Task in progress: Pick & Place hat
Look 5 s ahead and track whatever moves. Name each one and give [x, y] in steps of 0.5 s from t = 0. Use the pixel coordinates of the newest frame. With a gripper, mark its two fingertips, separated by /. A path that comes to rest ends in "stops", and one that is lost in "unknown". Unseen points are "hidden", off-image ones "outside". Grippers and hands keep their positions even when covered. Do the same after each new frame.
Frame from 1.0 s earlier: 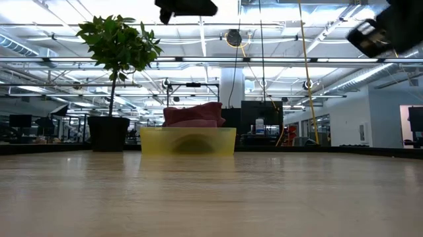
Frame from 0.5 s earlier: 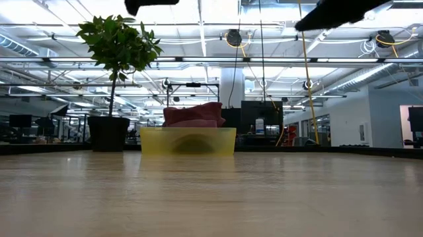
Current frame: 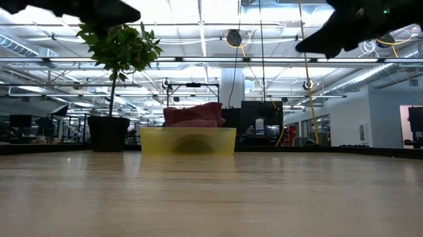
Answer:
robot's left gripper: [142, 14]/[142, 14] [126, 28]/[126, 28] [115, 43]/[115, 42] [112, 65]/[112, 65] [112, 78]/[112, 78] [110, 83]/[110, 83] [112, 78]/[112, 77] [110, 75]/[110, 75] [106, 70]/[106, 70] stops
robot's right gripper: [294, 48]/[294, 48] [325, 39]/[325, 39] [335, 44]/[335, 44] [329, 60]/[329, 60] [328, 68]/[328, 68] [328, 70]/[328, 70] [328, 74]/[328, 74] stops

